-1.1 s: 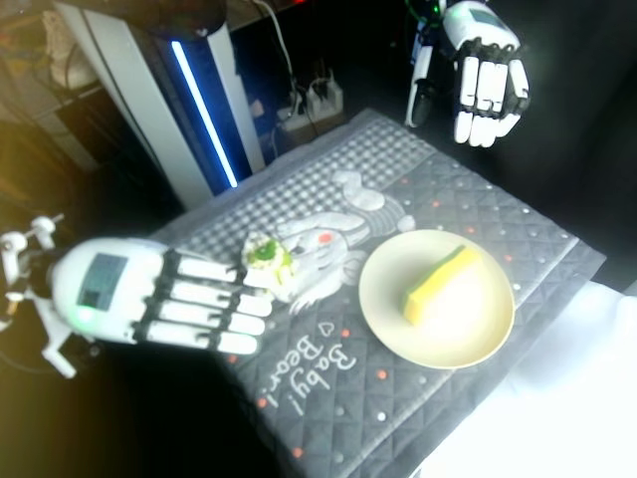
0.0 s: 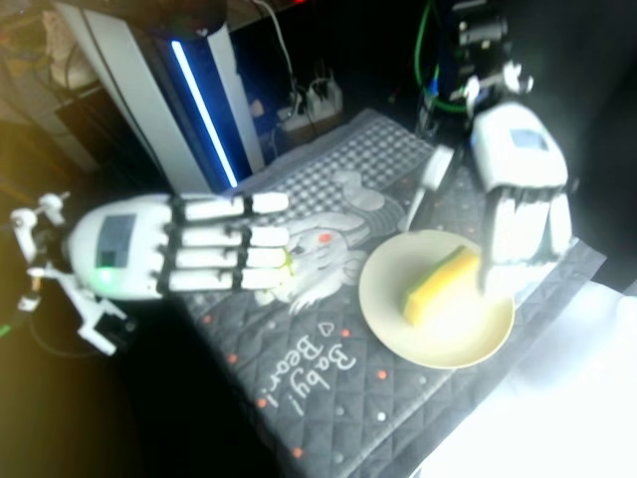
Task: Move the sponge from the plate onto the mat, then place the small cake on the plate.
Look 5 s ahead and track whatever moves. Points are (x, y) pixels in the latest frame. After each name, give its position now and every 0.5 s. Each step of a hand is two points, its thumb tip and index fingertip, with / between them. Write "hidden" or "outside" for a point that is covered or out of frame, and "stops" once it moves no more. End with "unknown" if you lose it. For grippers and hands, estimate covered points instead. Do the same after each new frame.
yellow sponge: (443, 286) (451, 282) (456, 236) (411, 180) (367, 184) (359, 181) stops
left robot hand: (225, 204)/(287, 202) (227, 206)/(288, 206) (229, 207)/(289, 209) (231, 208)/(292, 212) (231, 207)/(293, 214) (242, 216)/(297, 221) (255, 249)/(303, 250) (249, 254)/(283, 263) (261, 249)/(300, 259) (357, 245)/(391, 253) (439, 271)/(473, 273)
right robot hand: (407, 230)/(487, 289) (446, 253)/(472, 274) (440, 203)/(474, 216) (400, 152)/(418, 168) (371, 153)/(411, 195) (372, 121)/(443, 143) (368, 110)/(446, 112) (374, 118)/(450, 129) (375, 121)/(446, 135) (374, 124)/(445, 141) (369, 131)/(440, 151)

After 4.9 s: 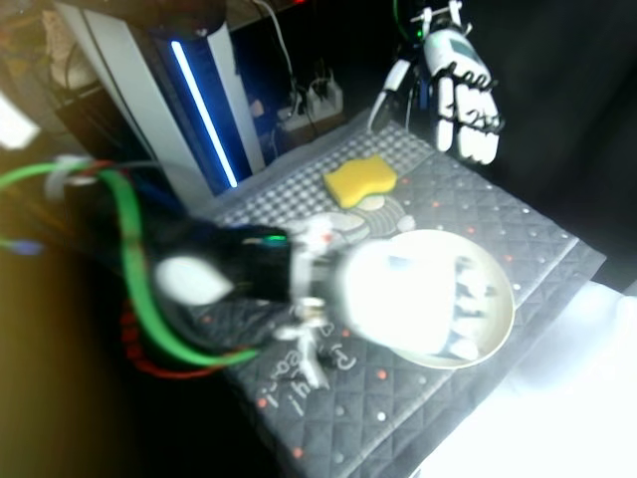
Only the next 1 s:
left robot hand: (438, 269)/(472, 271) (442, 279)/(478, 282) (443, 256)/(501, 260)
right robot hand: (371, 130)/(443, 149) (362, 134)/(430, 157) (365, 131)/(435, 152)

